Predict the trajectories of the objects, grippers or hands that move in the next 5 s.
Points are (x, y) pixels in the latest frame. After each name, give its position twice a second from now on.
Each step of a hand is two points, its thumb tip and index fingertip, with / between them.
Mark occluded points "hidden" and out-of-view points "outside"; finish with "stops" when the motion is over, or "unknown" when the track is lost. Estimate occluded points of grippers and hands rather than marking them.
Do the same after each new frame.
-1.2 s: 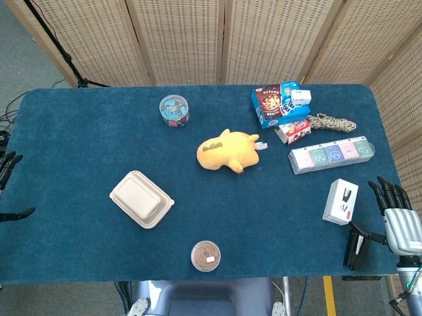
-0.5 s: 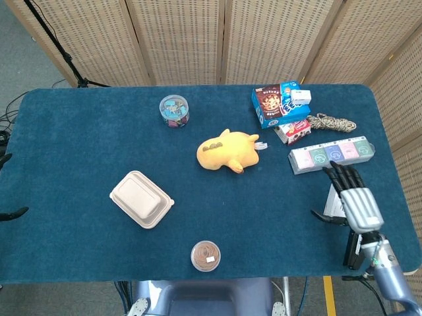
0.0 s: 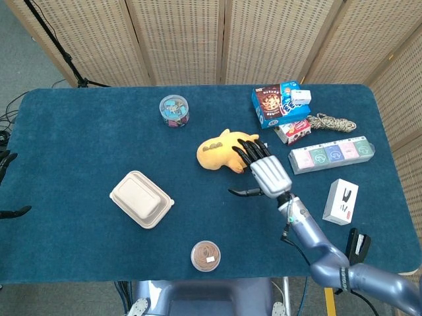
yellow plush toy: (229, 151) (229, 151) (229, 151) (229, 152) (233, 152) (233, 152) (230, 153) (232, 152) (237, 150) (234, 150) (230, 151)
left robot hand: (32, 207)/(18, 154) (28, 201)/(12, 148) (27, 197)/(10, 145) (27, 196)/(9, 144) (27, 196)/(10, 144) (30, 197)/(14, 146) stops
right robot hand: (228, 190)/(233, 147) (194, 166)/(200, 128) (181, 153)/(192, 120) (181, 155)/(193, 124) (198, 152)/(211, 124) (206, 149)/(218, 123) (187, 157)/(197, 128) (189, 153)/(200, 125) (213, 141)/(226, 117) (217, 137)/(228, 114) (193, 141)/(203, 115)

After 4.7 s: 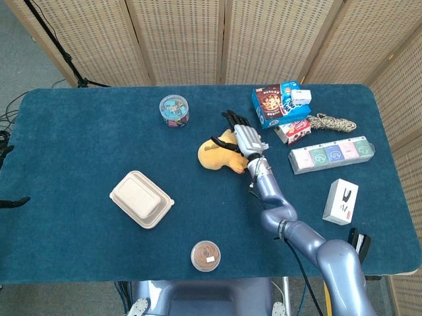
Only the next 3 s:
left robot hand: (30, 198)/(15, 146) (30, 197)/(14, 145) (31, 196)/(16, 145) (33, 197)/(19, 146) (34, 198)/(20, 147) (34, 201)/(20, 149) (33, 211)/(20, 159)
right robot hand: (211, 137)/(222, 113) (181, 144)/(191, 117) (183, 146)/(194, 121) (213, 136)/(226, 113) (227, 130)/(239, 106) (226, 142)/(235, 111) (287, 169)/(303, 125)

